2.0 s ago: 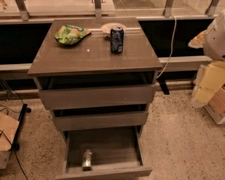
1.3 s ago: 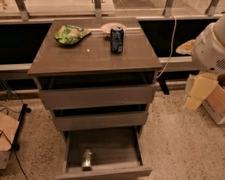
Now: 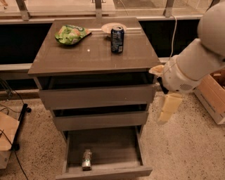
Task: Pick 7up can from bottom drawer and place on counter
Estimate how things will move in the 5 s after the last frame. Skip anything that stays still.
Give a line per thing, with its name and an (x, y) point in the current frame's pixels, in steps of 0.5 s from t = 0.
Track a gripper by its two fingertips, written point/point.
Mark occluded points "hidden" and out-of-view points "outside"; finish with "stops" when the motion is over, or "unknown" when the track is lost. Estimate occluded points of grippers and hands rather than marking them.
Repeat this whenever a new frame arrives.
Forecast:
robot gripper: (149, 71)/(159, 123) (139, 84)/(145, 131) (134, 91)/(138, 135) (131, 97)/(134, 141) (126, 110)/(128, 152) (121, 118)/(124, 158) (118, 121)/(122, 160) (107, 127)/(118, 163) (102, 131)/(115, 165) (98, 133)/(109, 166) (95, 134)/(106, 166)

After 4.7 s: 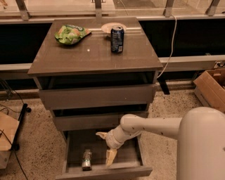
robot gripper: (96, 134)/(108, 166) (95, 134)/(105, 166) (94, 134)/(103, 165) (92, 131)/(99, 162) (90, 132)/(97, 162) (87, 134)/(95, 163) (82, 138)/(92, 166) (77, 142)/(89, 168) (73, 145)/(86, 171) (73, 147)/(85, 171) (75, 149)/(84, 168)

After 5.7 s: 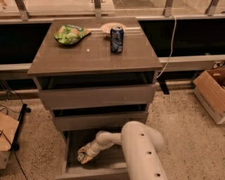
silver-green 7up can: (85, 154) (89, 150) (96, 147) (106, 138) (120, 113) (135, 88) (139, 77) (140, 72) (141, 59) (136, 47) (131, 46)
robot gripper: (78, 152)/(82, 163) (83, 146)/(86, 158) (90, 142)/(93, 156) (101, 131)/(103, 148) (114, 106)/(117, 124) (128, 81)/(130, 99) (132, 69)/(134, 88) (132, 64)/(135, 84) (133, 51)/(136, 71) (128, 38)/(133, 59) (123, 36)/(127, 58)

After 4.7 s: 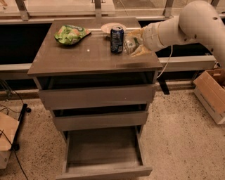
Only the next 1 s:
silver-green 7up can: (135, 43) (129, 47) (124, 50)
robot gripper: (127, 34)/(131, 56) (121, 36)/(125, 60) (115, 39)/(119, 64)

